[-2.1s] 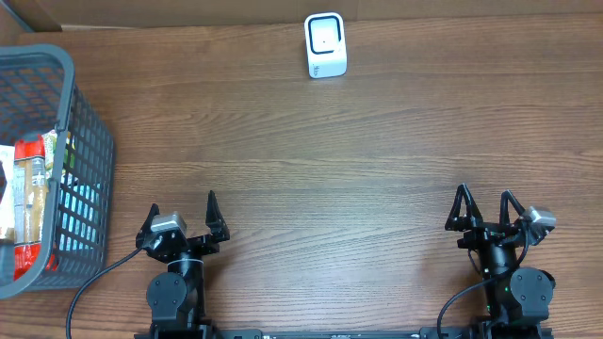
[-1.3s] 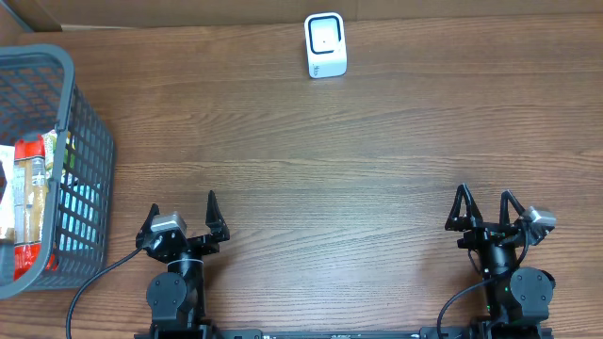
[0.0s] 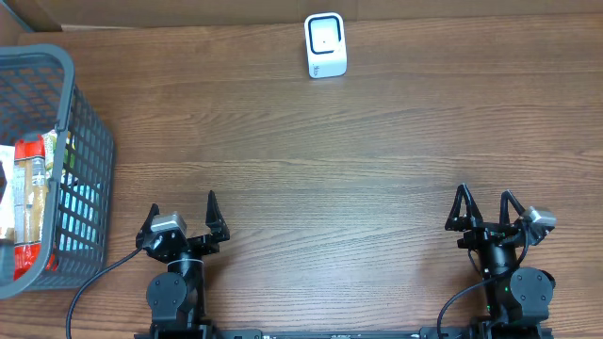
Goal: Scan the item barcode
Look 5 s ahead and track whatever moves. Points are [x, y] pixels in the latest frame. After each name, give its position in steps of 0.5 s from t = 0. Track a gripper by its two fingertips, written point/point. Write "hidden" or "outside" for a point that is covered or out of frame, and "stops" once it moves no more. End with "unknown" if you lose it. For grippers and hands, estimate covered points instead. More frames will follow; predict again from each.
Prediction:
robot's left gripper: [159, 205]/[207, 195] [159, 205]/[207, 195] [159, 205]/[207, 195] [159, 205]/[207, 195] [159, 205]/[207, 195] [159, 205]/[208, 195] [133, 196]/[188, 183] [98, 142]/[164, 127] [83, 73]/[156, 63] [33, 123]/[96, 92] outside
robot's right gripper: [461, 186]/[503, 192] [461, 186]/[503, 192] [461, 186]/[503, 192] [461, 186]/[503, 192] [464, 185]/[506, 192] [459, 189]/[504, 193] [469, 180]/[521, 179] [479, 148]/[538, 149] [477, 106]/[538, 111] [456, 104]/[509, 109] [452, 105]/[505, 109]

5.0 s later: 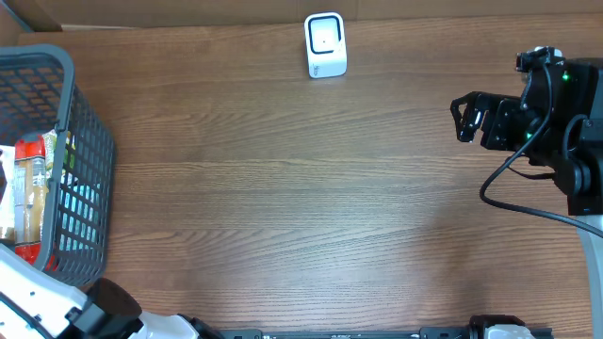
spaghetti pack with orange ends: [29, 207] [29, 207] [29, 207] [29, 207] [29, 205] [26, 198] [19, 170] [38, 115] [158, 115] [260, 120] [287, 146]
white tube with gold cap: [5, 193] [5, 193] [5, 193] [5, 193] [5, 193] [7, 193] [15, 194] stops
robot's left gripper: outside outside/[9, 178] [18, 240]/[51, 205] [5, 224]/[42, 194] [26, 224]/[63, 200] [46, 209]/[48, 208] [16, 176]/[18, 174] [3, 78]/[6, 77] [125, 51]/[127, 49] [268, 112]/[270, 111] [287, 156]/[289, 156]
robot's right gripper: [452, 105]/[505, 109] [448, 107]/[500, 111] [445, 110]/[496, 115] [441, 113]/[491, 119] [441, 120]/[490, 127] [441, 120]/[490, 126] [441, 111]/[491, 117] stops

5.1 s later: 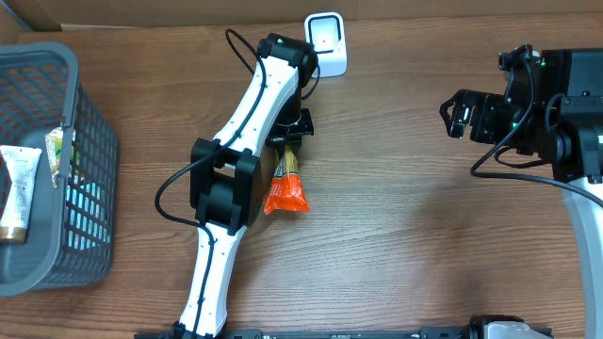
spaghetti pack with orange ends: [292, 152] [296, 160] [299, 165] stops
green snack pouch: [61, 156] [61, 156] [61, 156] [61, 156] [61, 156] [61, 156] [61, 156] [61, 156] [61, 155] [50, 143] [34, 128]
robot's left gripper: [288, 157]/[289, 157] [288, 156]/[334, 154] [83, 129]/[135, 92] outside outside/[25, 147] [42, 162]/[72, 140] [55, 168]/[70, 157] [52, 178]/[72, 161] [60, 188]/[76, 172] [80, 180]/[81, 179] outside/[1, 123]

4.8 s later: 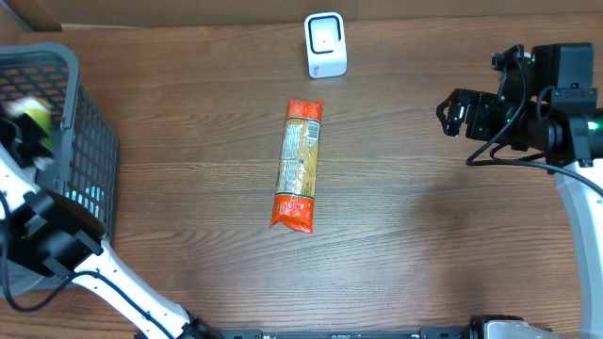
green snack pouch: [34, 128] hidden [219, 68] [277, 158] [250, 160] stops
robot's left gripper: [48, 161]/[49, 159] outside [211, 103]/[213, 102] [258, 178]/[270, 176] [254, 176]/[274, 172] [183, 95]/[204, 89] outside outside [21, 241]/[38, 206] [51, 216]/[78, 189] [72, 228]/[98, 205]

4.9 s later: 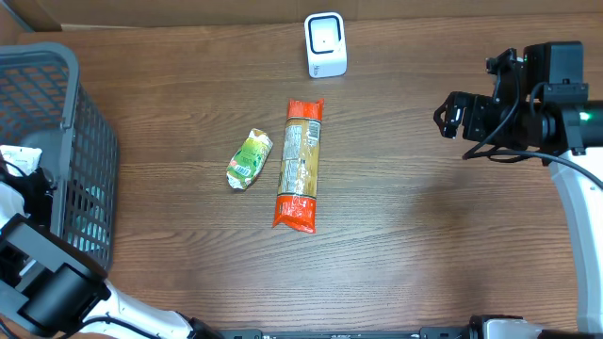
teal packet: [83, 218] [81, 218] [31, 193] [10, 131] [150, 109] [283, 132] [324, 174] [330, 183] stops
robot's left gripper: [70, 228]/[96, 204] [85, 214]/[86, 213] [39, 199]/[39, 199] outside [140, 86]/[140, 86] [286, 125]/[286, 125] [325, 166]/[342, 158] [298, 141]/[339, 131] [65, 103]/[121, 72] outside/[1, 115] outside/[35, 143]

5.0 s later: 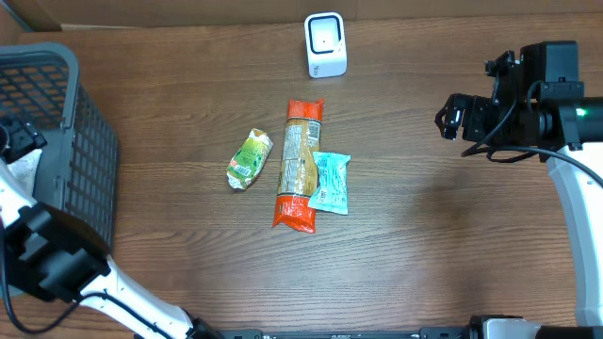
white tube with gold cap: [18, 193] [19, 193] [20, 193] [21, 193] [22, 172] [85, 146] [179, 122] [272, 98] [354, 118] [370, 149] [393, 166]
robot's left gripper: outside/[37, 145] [9, 172]/[47, 153] [7, 181]/[42, 167] [35, 195]/[41, 192] [47, 189]/[48, 188] outside [116, 57]/[118, 56] [283, 77]/[285, 77] [359, 120]/[360, 120] [374, 150]/[376, 150] [352, 144]/[382, 140]
robot's right gripper: [437, 120]/[485, 127] [437, 122]/[484, 130] [437, 120]/[484, 127] [437, 118]/[485, 125] [437, 113]/[485, 120] [437, 111]/[485, 118] [437, 106]/[485, 113] [437, 112]/[484, 119] stops

